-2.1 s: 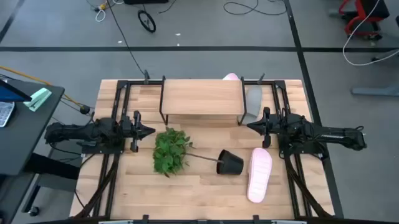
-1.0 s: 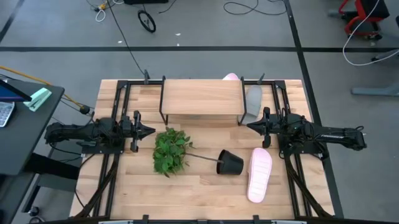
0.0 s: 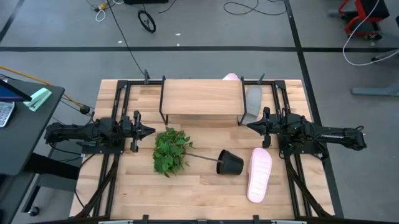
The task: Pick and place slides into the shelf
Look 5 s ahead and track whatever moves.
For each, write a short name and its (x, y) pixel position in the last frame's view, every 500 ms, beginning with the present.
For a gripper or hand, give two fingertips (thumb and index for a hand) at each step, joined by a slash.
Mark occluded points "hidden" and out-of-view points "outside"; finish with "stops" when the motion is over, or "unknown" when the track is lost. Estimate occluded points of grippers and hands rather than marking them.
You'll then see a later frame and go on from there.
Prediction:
robot's left gripper: (155, 130)/(155, 131) (155, 130)/(155, 132) (155, 130)/(155, 131) (155, 131)/(155, 131) (155, 130)/(155, 131) (155, 130)/(155, 131) (155, 130)/(155, 131) (155, 130)/(155, 131) (149, 120)/(149, 122) (155, 116)/(155, 118) (157, 114)/(158, 117)
robot's right gripper: (246, 125)/(246, 125) (246, 125)/(246, 125) (246, 125)/(246, 125) (246, 125)/(246, 125) (246, 125)/(246, 125) (246, 125)/(246, 125) (248, 135)/(248, 134) (252, 131)/(252, 130) (260, 120)/(260, 119) (263, 106)/(263, 105) (262, 96)/(262, 95)

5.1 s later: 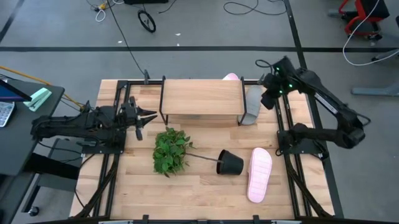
robot's right gripper: (261, 96)/(261, 96) (256, 100)/(259, 96) (257, 100)/(263, 96) (252, 101)/(259, 97) (252, 102)/(258, 99) (252, 103)/(257, 100) (252, 104)/(258, 101) (254, 103)/(255, 103) (255, 101)/(257, 100) (254, 104)/(260, 100) (252, 106)/(258, 101)

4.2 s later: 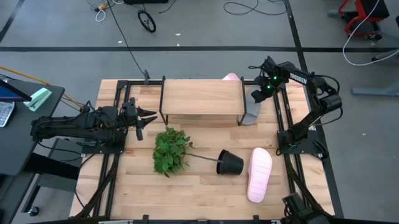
gray slide sandal: (251, 105) (251, 105) (251, 105) (252, 104) (261, 101) (267, 85) (257, 75) (240, 82) (230, 93) (231, 96) (231, 97)
robot's right gripper: (255, 103)/(259, 101) (253, 106)/(259, 101) (253, 108)/(258, 104) (256, 105)/(256, 104) (263, 98)/(263, 98) (269, 85)/(269, 85) (263, 71)/(263, 71) (237, 87)/(237, 87) (230, 93)/(230, 93) (232, 96)/(232, 96) (233, 96)/(233, 96)

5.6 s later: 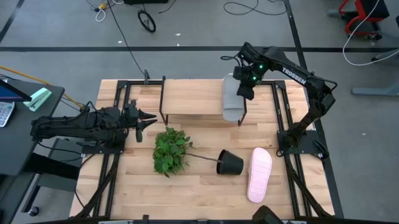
hand on the left: outside outside outside outside outside (137, 207)/(132, 196) (142, 195)/(137, 185) (142, 195)/(137, 183) (143, 193)/(137, 181) (142, 192)/(137, 180) (143, 189)/(137, 178)
robot's left gripper: (157, 116)/(158, 120) (157, 117)/(158, 120) (156, 114)/(157, 117) (150, 84)/(152, 87) (161, 57)/(162, 58) (162, 46)/(163, 47) (165, 54)/(166, 55) (166, 56)/(167, 57) (166, 62)/(167, 63) (166, 63)/(167, 63) (169, 65)/(169, 65)
robot's right gripper: (237, 95)/(238, 93) (238, 94)/(239, 89) (239, 93)/(240, 85) (239, 103)/(238, 94) (239, 109)/(238, 100) (231, 109)/(230, 99) (221, 127)/(219, 116) (219, 130)/(217, 119) (216, 98)/(217, 88) (211, 69)/(212, 62) (208, 71)/(209, 64)

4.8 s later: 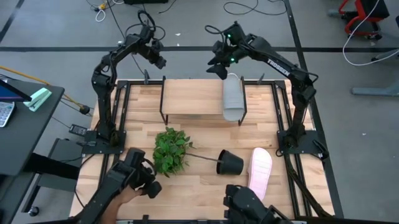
green plant in black pot: (196, 155) (196, 154) (196, 155) (196, 155) (196, 156) (196, 157) (197, 157) (201, 158) (205, 159) stops
hand on the left: (142, 191)/(137, 179) (144, 187)/(137, 176) (147, 188)/(138, 176) (149, 191)/(140, 178) (150, 196)/(141, 183) (151, 199)/(143, 186) (152, 201)/(145, 187) (155, 203)/(148, 190) (156, 202)/(153, 192) (152, 192)/(149, 184) (147, 185)/(144, 177)
robot's left gripper: (166, 66)/(166, 66) (171, 62)/(171, 62) (170, 68)/(171, 68) (169, 70)/(172, 70) (168, 78)/(172, 78) (170, 80)/(173, 81) (172, 81)/(174, 81) (175, 83)/(177, 83) (175, 83)/(177, 85) (174, 83)/(174, 83) (170, 64)/(170, 64)

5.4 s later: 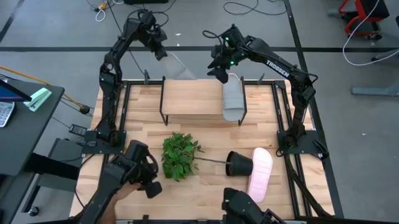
gray slide sandal: (178, 69) (183, 68) (181, 60) (190, 73) (195, 91) (199, 101) (203, 98) stops
hand on the left: (142, 185)/(138, 178) (138, 200)/(135, 192) (130, 215)/(128, 207) outside outside outside outside outside outside outside outside
robot's left gripper: (168, 56)/(168, 56) (168, 52)/(168, 52) (164, 41)/(165, 41) (175, 51)/(175, 51) (182, 67)/(182, 68) (187, 76)/(187, 76) (191, 77)/(191, 77) (193, 71)/(193, 71) (194, 73)/(194, 73) stops
robot's right gripper: (208, 74)/(208, 67) (206, 68)/(207, 62) (211, 62)/(212, 62) (221, 79)/(221, 79) (226, 93)/(226, 93) (224, 108)/(224, 108) (224, 116)/(224, 116) (223, 115)/(223, 115) (221, 105)/(221, 105) (218, 97)/(218, 96) (217, 94)/(217, 93)

